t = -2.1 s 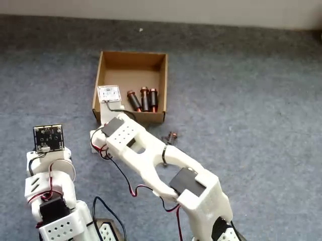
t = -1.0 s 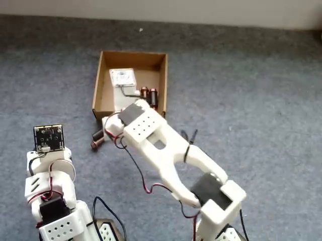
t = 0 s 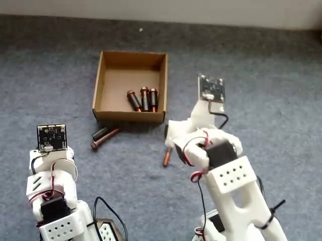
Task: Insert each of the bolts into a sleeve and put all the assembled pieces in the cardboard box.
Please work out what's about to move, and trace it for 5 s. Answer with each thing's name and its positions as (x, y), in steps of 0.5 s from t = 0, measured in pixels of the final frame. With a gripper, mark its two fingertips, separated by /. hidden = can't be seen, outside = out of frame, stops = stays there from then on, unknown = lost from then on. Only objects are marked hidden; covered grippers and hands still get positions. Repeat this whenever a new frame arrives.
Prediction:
left gripper: (53, 144)/(58, 144) (55, 144)/(60, 144) (57, 140)/(67, 141) (60, 136)/(76, 139) (73, 136)/(89, 145) (86, 137)/(102, 151) (96, 137)/(110, 153) (98, 138)/(107, 153) (100, 140)/(104, 146) (99, 136)/(104, 141) (84, 145)/(90, 144)
right gripper: (173, 126)/(183, 127) (186, 135)/(196, 137) (188, 138)/(198, 139) (186, 139)/(197, 138) (186, 139)/(197, 138) (186, 139)/(197, 138) (186, 139)/(197, 138) (186, 139)/(197, 138) (186, 139)/(197, 138) (188, 138)/(199, 138) (188, 138)/(199, 138)

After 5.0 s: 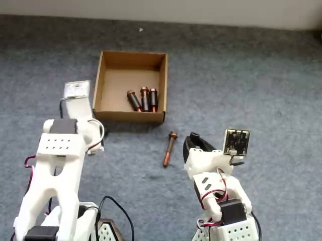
copper bolt: hidden (77, 149) (82, 148) (86, 147) hidden hidden (88, 147) stops
left gripper: (84, 145)/(90, 144) (78, 155)/(83, 151) (84, 153)/(88, 148) (89, 151)/(93, 146) (85, 152)/(100, 150) (82, 152)/(107, 153) (80, 147)/(105, 164) (79, 141)/(90, 166) (76, 140)/(74, 161) (81, 141)/(79, 157) (85, 142)/(85, 152)

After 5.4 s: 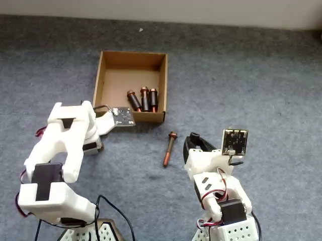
black sleeve: (194, 139) (194, 139) (194, 139) (194, 139) (194, 139) (187, 135) (171, 132) (161, 134) (151, 137) (147, 137) (145, 135)
copper bolt: (88, 146) (85, 149) hidden hidden hidden (107, 129) (119, 127) (126, 124) (133, 122) (138, 122) (140, 125)
left gripper: (89, 143)/(89, 149) (87, 146)/(87, 153) (74, 142)/(78, 147) (73, 138)/(79, 140) (86, 129)/(94, 131) (101, 123)/(111, 125) (113, 121)/(124, 123) (120, 118)/(132, 119) (127, 115)/(140, 116) (131, 114)/(145, 116) (133, 117)/(147, 119)
right gripper: (188, 138)/(199, 138) (188, 138)/(199, 138) (188, 138)/(199, 138) (188, 138)/(199, 138) (188, 138)/(199, 138) (181, 135)/(192, 133) (165, 131)/(176, 127) (154, 134)/(165, 128) (144, 137)/(154, 130) (140, 137)/(150, 129) (140, 135)/(150, 127)

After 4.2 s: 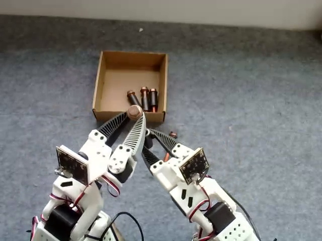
black sleeve: (147, 138) (147, 137) (144, 133) (149, 132) (155, 130) (160, 129) (183, 134) (188, 131) (170, 109) (146, 82) (138, 92)
copper bolt: (136, 120) (138, 123) (142, 127) (148, 129) (154, 129) (160, 129) (182, 134) (188, 130) (170, 108) (146, 82) (138, 92)
left gripper: (129, 113)/(143, 115) (131, 115)/(145, 117) (135, 119)/(148, 122) (128, 122)/(144, 125) (118, 123)/(138, 128) (109, 124)/(131, 132) (88, 138)/(96, 140) (84, 141)/(89, 142) (84, 141)/(90, 142) (85, 141)/(90, 142) (64, 144)/(70, 144)
right gripper: (140, 138)/(150, 130) (140, 136)/(150, 128) (139, 134)/(150, 125) (143, 131)/(155, 123) (148, 130)/(160, 121) (152, 128)/(166, 119) (177, 133)/(189, 127) (182, 130)/(194, 125) (164, 109)/(175, 104) (141, 84)/(151, 79) (133, 95)/(146, 89)

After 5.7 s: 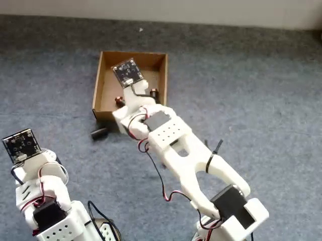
black sleeve: (99, 134) (99, 134) (99, 134) hidden hidden hidden (101, 137) (104, 142) (108, 147) hidden (106, 143)
right gripper: (121, 109)/(139, 102) (104, 124)/(124, 122) (96, 132)/(115, 132) (94, 135)/(113, 135) (93, 136)/(111, 136) (94, 136)/(112, 136) (95, 136)/(112, 137) (99, 140)/(112, 141) (103, 144)/(113, 145) (106, 146)/(116, 147) (104, 144)/(113, 144)

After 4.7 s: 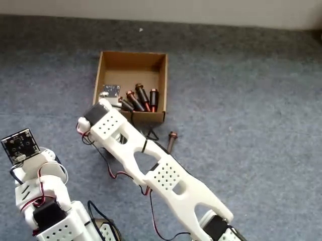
black sleeve: hidden (106, 143) (119, 152) (151, 155) (179, 157) (187, 151) (208, 142) (218, 138) (223, 135) stops
left gripper: (33, 146)/(38, 144) (31, 145)/(36, 143) (31, 145)/(36, 143) (31, 145)/(36, 143) (31, 145)/(36, 143) (31, 145)/(36, 143) (57, 138)/(66, 138) (88, 128)/(111, 139) (119, 123)/(153, 144) (149, 137)/(171, 152) (162, 140)/(177, 147)
right gripper: (108, 147)/(117, 148) (101, 142)/(111, 142) (114, 151)/(124, 152) (146, 154)/(156, 155) (173, 156)/(184, 157) (180, 152)/(191, 153) (201, 141)/(212, 145) (211, 136)/(223, 140) (216, 133)/(228, 137) stops

